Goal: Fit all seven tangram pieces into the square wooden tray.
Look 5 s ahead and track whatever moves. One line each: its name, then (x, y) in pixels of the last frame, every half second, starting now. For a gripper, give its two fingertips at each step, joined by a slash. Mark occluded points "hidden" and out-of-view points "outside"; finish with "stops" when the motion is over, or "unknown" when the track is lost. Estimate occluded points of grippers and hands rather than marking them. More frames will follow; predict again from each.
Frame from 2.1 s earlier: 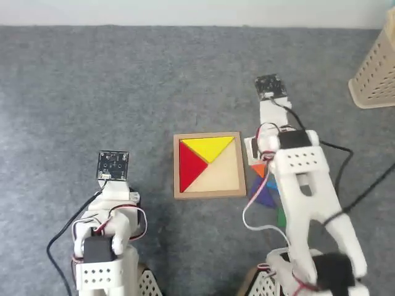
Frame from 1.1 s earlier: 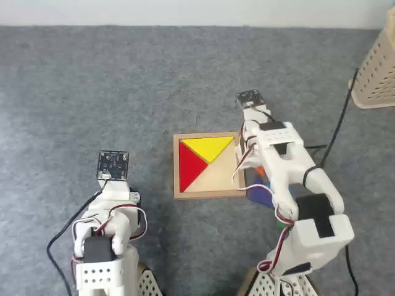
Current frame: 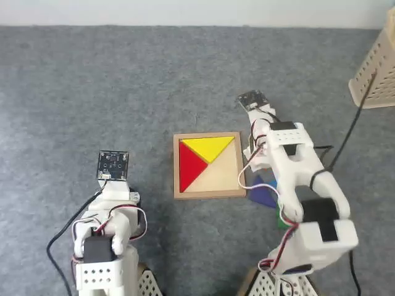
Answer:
right gripper: (256, 160)/(271, 153) (252, 162)/(267, 155) (249, 165)/(262, 157) (249, 165)/(262, 157) (249, 165)/(262, 157) (250, 162)/(264, 154) (257, 151)/(271, 144) (260, 152)/(273, 143) (252, 158)/(266, 150) (254, 166)/(267, 157) (256, 167)/(269, 156)

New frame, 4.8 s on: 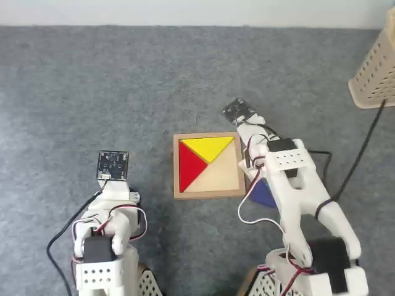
orange parallelogram: hidden hidden hidden hidden (270, 156) (268, 161) (266, 161) (266, 160) (262, 156) (233, 151) (223, 158)
right gripper: (256, 171)/(268, 160) (257, 162)/(270, 152) (261, 156)/(274, 146) (267, 154)/(279, 143) (267, 156)/(279, 148) (263, 158)/(278, 154) (260, 159)/(275, 155) (258, 160)/(274, 156) (255, 156)/(270, 151) (228, 160)/(241, 151) (217, 166)/(231, 158)

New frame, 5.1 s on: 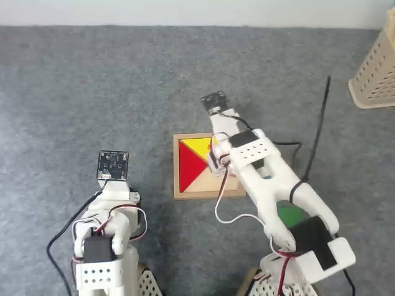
orange parallelogram: (225, 157) (214, 176) (205, 184) (206, 186) (207, 186) (204, 186) (199, 187) stops
right gripper: (218, 165)/(233, 157) (214, 184)/(221, 170) (210, 191)/(211, 176) (210, 193)/(210, 176) (214, 192)/(219, 175) (215, 191)/(224, 175) (210, 192)/(218, 176) (222, 186)/(232, 174) (259, 174)/(274, 171) (281, 166)/(300, 169) (281, 162)/(299, 164)

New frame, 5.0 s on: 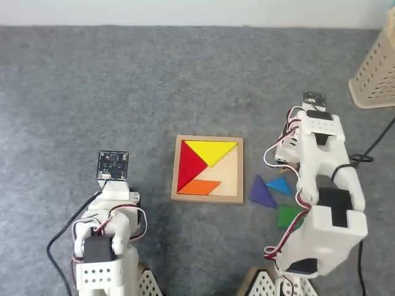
small brown triangle: (289, 166) (276, 161) (266, 159) (262, 159) (261, 158) (261, 157) (262, 157) (264, 157) (233, 160) (207, 159) (205, 154)
right gripper: (281, 162)/(299, 164) (270, 155)/(287, 157) (258, 155)/(275, 154) (254, 157)/(271, 154) (253, 157)/(270, 153) (251, 154)/(268, 152) (254, 152)/(268, 152) (257, 150)/(270, 152) (225, 153)/(238, 154) (199, 151)/(211, 153) (198, 147)/(210, 148)

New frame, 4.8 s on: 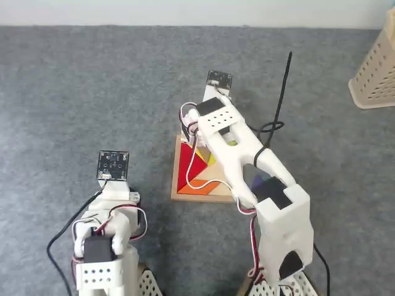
small brown triangle: (204, 154) (206, 152) (209, 153) (211, 154) (211, 154) (211, 155) (215, 161) (219, 169) (220, 171) stops
right gripper: (197, 146)/(209, 149) (199, 146)/(212, 146) (203, 150)/(215, 147) (206, 154)/(218, 148) (206, 154)/(218, 147) (207, 155)/(218, 148) (210, 160)/(222, 155) (215, 168)/(227, 162) (219, 172)/(231, 166) (224, 172)/(235, 164) (225, 171)/(235, 163)

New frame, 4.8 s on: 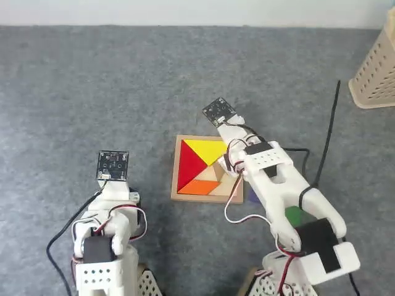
small brown triangle: (219, 171) (215, 172) (211, 173) (210, 174) (209, 174) stops
right gripper: (228, 170)/(239, 162) (220, 172)/(230, 164) (215, 174)/(224, 167) (219, 173)/(230, 167) (224, 172)/(235, 167) (222, 174)/(232, 169) (218, 176)/(228, 171) (216, 175)/(226, 170) (219, 171)/(229, 166) (217, 173)/(227, 168) (209, 178)/(219, 171)

